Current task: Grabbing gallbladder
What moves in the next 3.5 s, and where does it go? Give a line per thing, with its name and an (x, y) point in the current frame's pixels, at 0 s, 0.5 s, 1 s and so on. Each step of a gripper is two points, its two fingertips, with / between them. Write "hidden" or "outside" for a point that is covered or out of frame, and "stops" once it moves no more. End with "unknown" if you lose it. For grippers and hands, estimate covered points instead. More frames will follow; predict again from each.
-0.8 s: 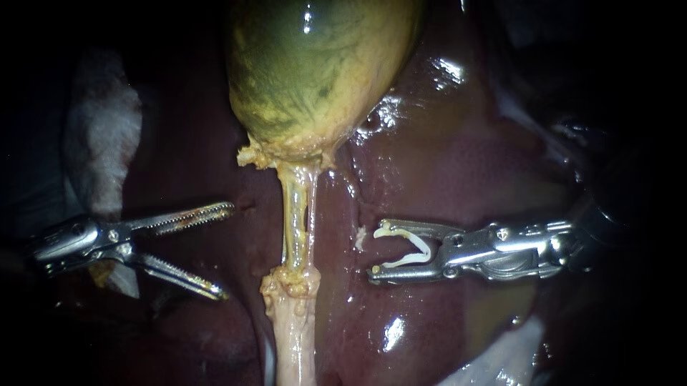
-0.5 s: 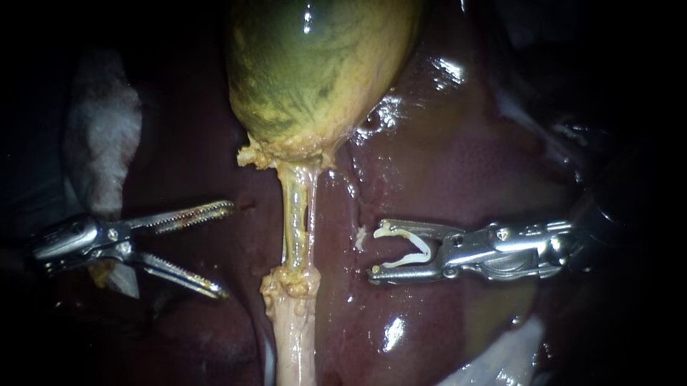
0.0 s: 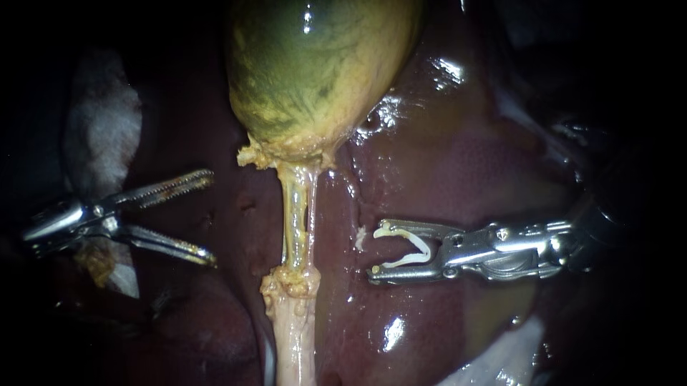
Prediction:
left gripper: (213, 176)/(216, 263) (224, 160)/(230, 223) (249, 135)/(262, 178) (261, 140)/(268, 159) (260, 144)/(264, 155) (254, 146)/(257, 155) (238, 143)/(241, 152) (220, 138)/(224, 148)

